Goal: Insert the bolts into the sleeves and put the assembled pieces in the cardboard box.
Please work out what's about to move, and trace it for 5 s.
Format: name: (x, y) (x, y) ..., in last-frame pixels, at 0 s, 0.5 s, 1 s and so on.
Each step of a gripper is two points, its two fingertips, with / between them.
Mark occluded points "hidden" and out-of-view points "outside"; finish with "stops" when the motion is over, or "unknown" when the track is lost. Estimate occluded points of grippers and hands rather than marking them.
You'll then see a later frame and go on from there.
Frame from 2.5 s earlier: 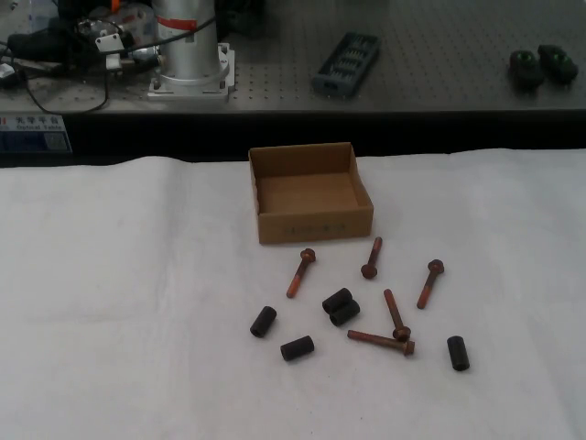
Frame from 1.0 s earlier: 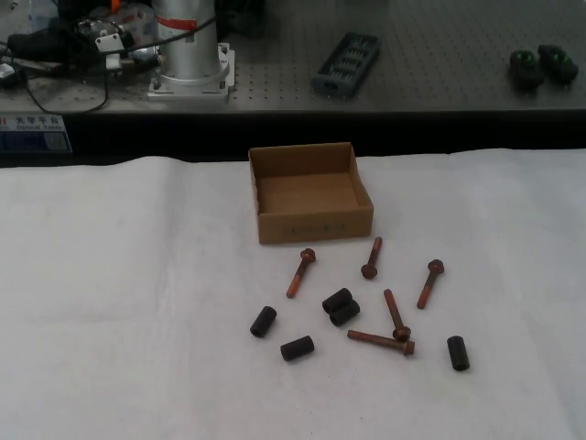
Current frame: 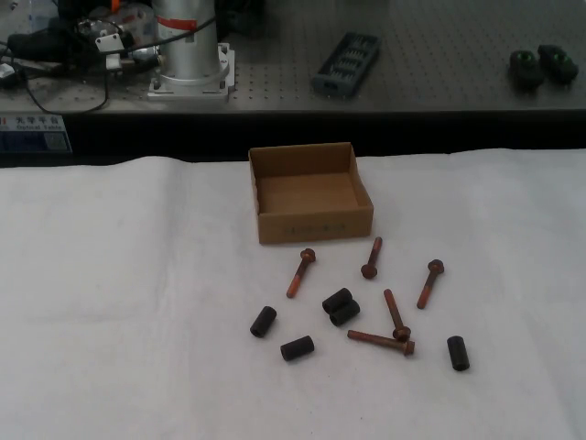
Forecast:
robot's left gripper: (7, 438)/(14, 438) (7, 438)/(14, 438) (7, 438)/(14, 438) (7, 438)/(14, 438) (7, 438)/(14, 438) (10, 437)/(17, 438) (25, 420)/(28, 418) (25, 421)/(28, 417) (28, 422)/(31, 418) (28, 421)/(31, 418) (22, 417)/(25, 414)
robot's right gripper: outside outside outside outside outside outside outside outside outside (584, 362)/outside (450, 338)/(471, 346)

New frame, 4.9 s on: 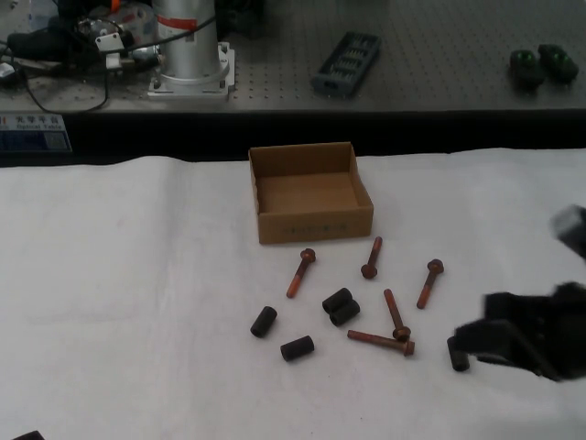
black cylindrical sleeve: (458, 353) (458, 353) (457, 353) (456, 354) (455, 355) (463, 345) (486, 318) (509, 290) (533, 278) (557, 275) (557, 275)
robot's left gripper: (22, 417)/(25, 414) (22, 417)/(25, 414) (22, 417)/(25, 414) (18, 416)/(22, 413) (17, 416)/(21, 413) (16, 395)/(19, 392) (5, 366)/(8, 365) (162, 306)/(168, 305) (239, 232)/(265, 234) (297, 214)/(321, 221) (311, 240)/(333, 253)
robot's right gripper: (462, 342)/(481, 352) (456, 343)/(480, 343) (451, 356)/(475, 356) (448, 361)/(472, 361) (448, 362)/(461, 362) (444, 373)/(454, 373) (467, 327)/(477, 327) (498, 311)/(508, 310) (548, 282)/(560, 281) (561, 281)/(572, 280) (561, 281)/(572, 280)

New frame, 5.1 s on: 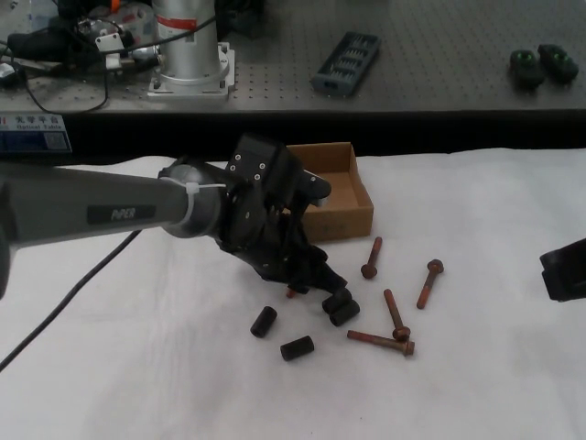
black cylindrical sleeve: (557, 275) (557, 275) (557, 275) (556, 274) (521, 274) (421, 240) (337, 201) (269, 174) (266, 164) (263, 155) (264, 148)
rusty bolt: (301, 272) (301, 272) (298, 273) (292, 263) (297, 213) (294, 147) (282, 103) (275, 63) (273, 63) stops
robot's left gripper: (310, 241)/(332, 253) (311, 237)/(332, 249) (314, 236)/(322, 241) (308, 244)/(313, 247) (319, 192)/(326, 194) (299, 91)/(307, 90) (285, 27)/(291, 25) outside outside outside outside
robot's right gripper: (561, 281)/(572, 280) (561, 281)/(572, 280) (561, 281)/(572, 280) (561, 281)/(572, 280) (546, 282)/(557, 280) (426, 250)/(432, 250) (295, 214)/(299, 214) (270, 176)/(275, 177) (267, 167)/(272, 167) (263, 144)/(267, 145) (264, 148)/(268, 149)

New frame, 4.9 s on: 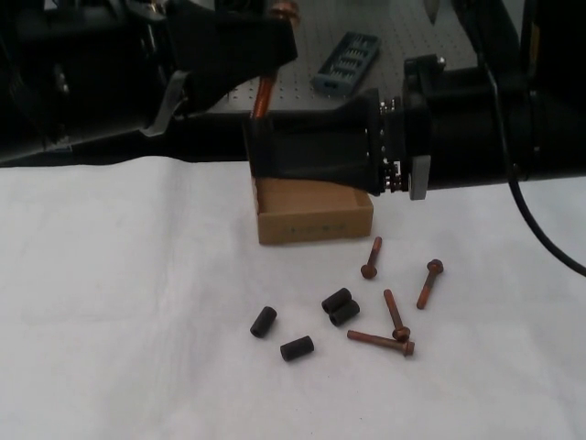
black cylindrical sleeve: (261, 147) (274, 156) (286, 160) (292, 162) (290, 172) (294, 169) (296, 165) (300, 165) (306, 139) (307, 149) (313, 181)
rusty bolt: (271, 63) (266, 75) (267, 79) (273, 99) (277, 131) (283, 135) (298, 172) (305, 180) (308, 152) (309, 159) (313, 184)
robot's left gripper: outside outside (250, 15)/(257, 13) (255, 33)/(261, 32) (259, 64)/(265, 63) (255, 79)/(271, 76) (235, 75)/(277, 59) (248, 71)/(284, 53) (172, 110)/(220, 104) outside/(53, 165) outside/(10, 156)
robot's right gripper: (262, 144)/(267, 146) (270, 149)/(274, 150) (290, 154)/(294, 155) (295, 162)/(297, 160) (295, 164)/(297, 160) (295, 172)/(296, 168) (297, 164)/(298, 160) (301, 174)/(304, 171) (312, 148)/(317, 147) (313, 141)/(319, 142) (312, 169)/(319, 171)

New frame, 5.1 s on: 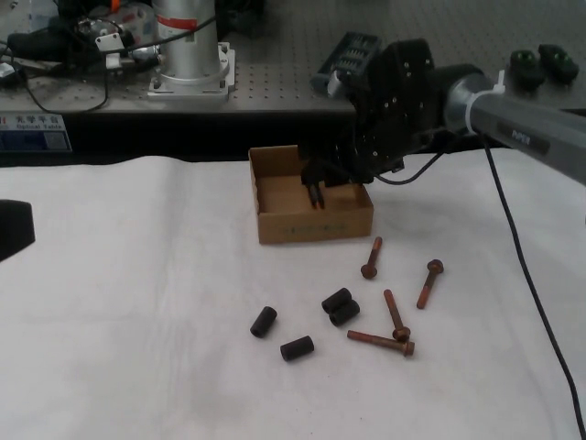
robot's left gripper: outside/(3, 154) outside outside outside outside outside outside outside outside/(26, 157) outside/(37, 152) outside/(34, 125)
robot's right gripper: (310, 172)/(325, 175) (314, 160)/(334, 164) (384, 233)/(408, 231) (483, 372)/(511, 363) (542, 363)/(570, 358) (445, 324)/(478, 332) (419, 261)/(447, 270) (425, 245)/(448, 255) (423, 267)/(446, 276) (419, 273)/(441, 283) (417, 274)/(439, 285)

